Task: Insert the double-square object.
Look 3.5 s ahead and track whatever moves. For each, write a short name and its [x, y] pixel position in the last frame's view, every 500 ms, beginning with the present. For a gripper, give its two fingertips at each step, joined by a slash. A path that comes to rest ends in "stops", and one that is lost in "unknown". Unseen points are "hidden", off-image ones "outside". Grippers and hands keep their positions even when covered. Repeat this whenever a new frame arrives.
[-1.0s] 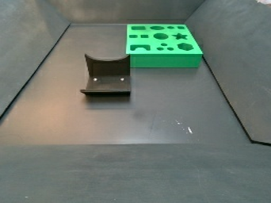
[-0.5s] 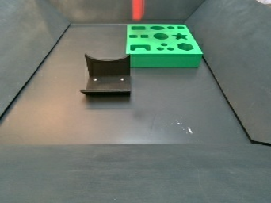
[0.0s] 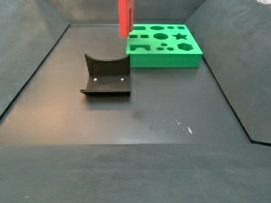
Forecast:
red double-square peg: [126, 13] [128, 13] [131, 14] [134, 14] [137, 15] [140, 16] [138, 21] [135, 25]
robot gripper: outside [133, 1]/[127, 0] [133, 2]/[129, 1] [134, 4]/[133, 2] [136, 6]/[137, 3] [140, 7]/[140, 4] [137, 15]/[138, 12] [134, 21]/[135, 17]

